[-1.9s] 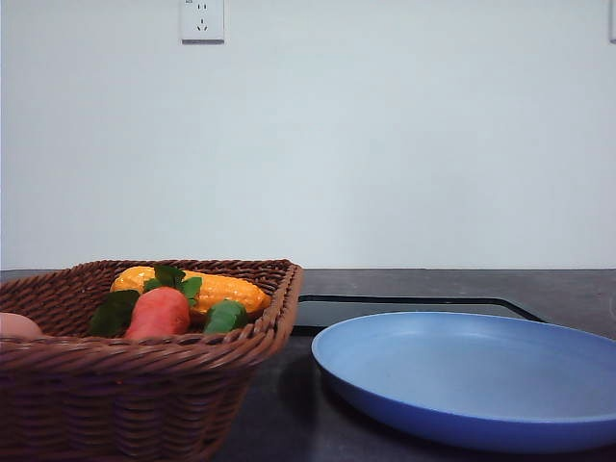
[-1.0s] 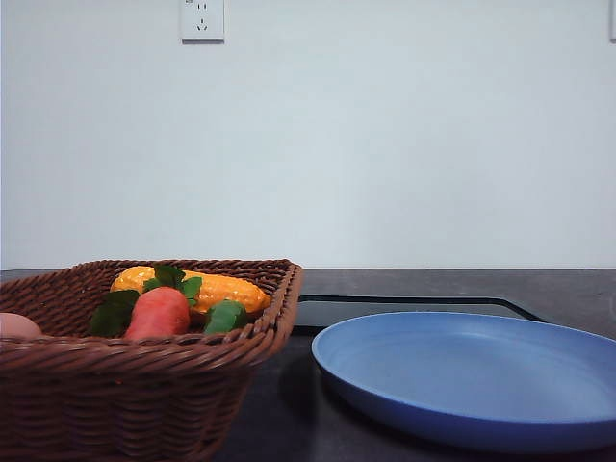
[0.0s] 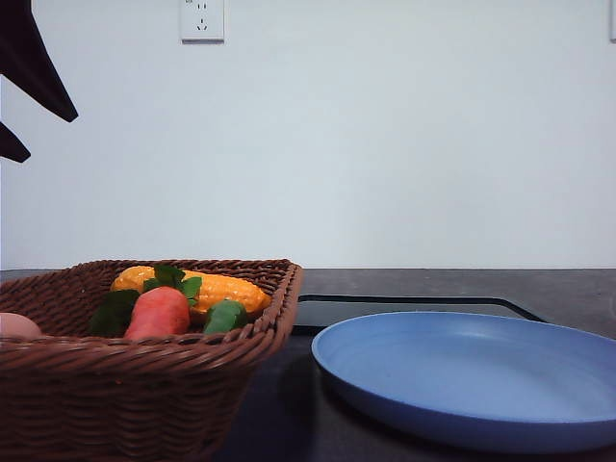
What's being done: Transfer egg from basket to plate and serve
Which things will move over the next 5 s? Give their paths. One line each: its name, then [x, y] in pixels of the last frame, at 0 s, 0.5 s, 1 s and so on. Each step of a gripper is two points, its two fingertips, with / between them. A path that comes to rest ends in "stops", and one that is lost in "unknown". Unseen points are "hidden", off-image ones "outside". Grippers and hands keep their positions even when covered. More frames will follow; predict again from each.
brown egg: [8, 340] [8, 340] [8, 340] [8, 340] [8, 340] [8, 340] [8, 340] [3, 335] [128, 209] [320, 116] [411, 185]
blue plate: [489, 380] [489, 380] [487, 376] [523, 320] [540, 291] [543, 287] [543, 287] [543, 287] [524, 275] [482, 262] [462, 262]
robot's left gripper: [41, 152]/[73, 124] [40, 153]/[72, 125] [34, 158]/[67, 130] [17, 177]/[66, 133] outside/[38, 227] outside/[47, 345] outside/[27, 374] [3, 367]/[21, 371] [89, 274]/[106, 274] [319, 77]/[335, 67] [424, 195]/[445, 190]
robot's right gripper: [614, 248]/outside [588, 345]/[610, 359] [592, 374]/[592, 374] outside outside outside outside outside outside [600, 251]/[600, 251] [569, 249]/[569, 249]

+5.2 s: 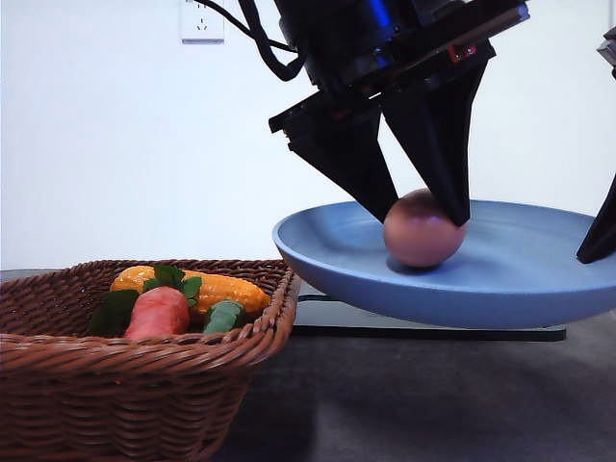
brown egg: [424, 228] [430, 233] [426, 243] [406, 263] [386, 284] [386, 290] [387, 293] stops
blue plate: [460, 264] [462, 268] [459, 274] [444, 281] [429, 288] [428, 295] [426, 301] stops
robot's left gripper: [428, 227]/[450, 224] [417, 229]/[464, 223] [405, 160]/[463, 142] outside outside outside outside [137, 21]/[137, 21] [75, 64]/[75, 64] [37, 112]/[37, 112] [38, 110]/[38, 110]
robot's right gripper: [569, 250]/[569, 250] [568, 249]/[568, 249] [586, 271]/[586, 271] [572, 295]/[572, 295] [504, 287]/[504, 287] [488, 298]/[508, 313] [507, 253]/[520, 261] [532, 132]/[532, 132] [554, 51]/[554, 51] [576, 131]/[576, 131] [573, 122]/[573, 122]

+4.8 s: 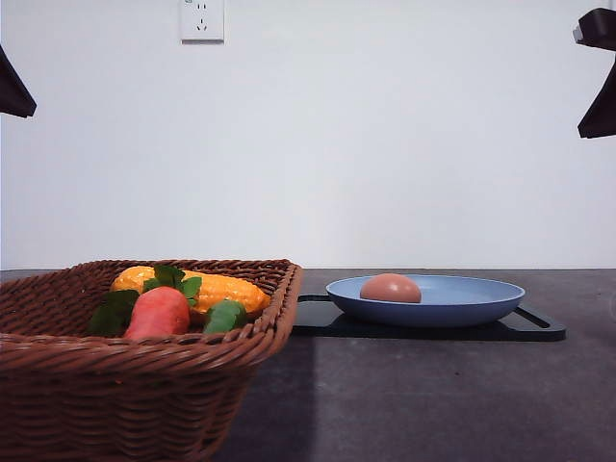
robot's left gripper: [38, 110]/[38, 110] [7, 43]/[7, 43] outside outside outside stops
robot's right gripper: [573, 122]/[573, 122] [573, 122]/[573, 122] [573, 122]/[573, 122] [573, 121]/[573, 121] [573, 121]/[573, 121] [573, 121]/[573, 121] outside outside outside stops

